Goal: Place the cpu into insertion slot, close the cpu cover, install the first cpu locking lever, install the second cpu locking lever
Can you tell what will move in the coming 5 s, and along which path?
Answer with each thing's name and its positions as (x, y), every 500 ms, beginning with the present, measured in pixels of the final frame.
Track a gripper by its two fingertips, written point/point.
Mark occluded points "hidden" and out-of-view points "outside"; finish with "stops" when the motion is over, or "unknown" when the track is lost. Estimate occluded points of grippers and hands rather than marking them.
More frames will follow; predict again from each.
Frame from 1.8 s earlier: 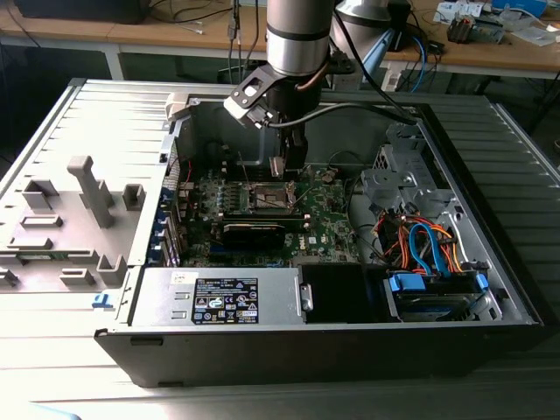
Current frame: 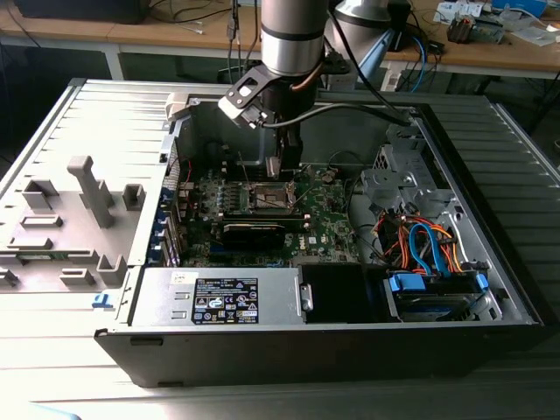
silver cpu chip: (281, 166) (279, 167) (278, 167) (277, 167) (276, 167) (275, 168) (274, 168) (272, 168) stops
gripper: (285, 178)/(282, 160) (284, 178)/(281, 160) (282, 178)/(279, 160) (281, 178)/(278, 160) (280, 179)/(277, 161) (279, 179)/(276, 161) (278, 179)/(275, 161) (276, 179)/(274, 161) (274, 180)/(271, 162) stops

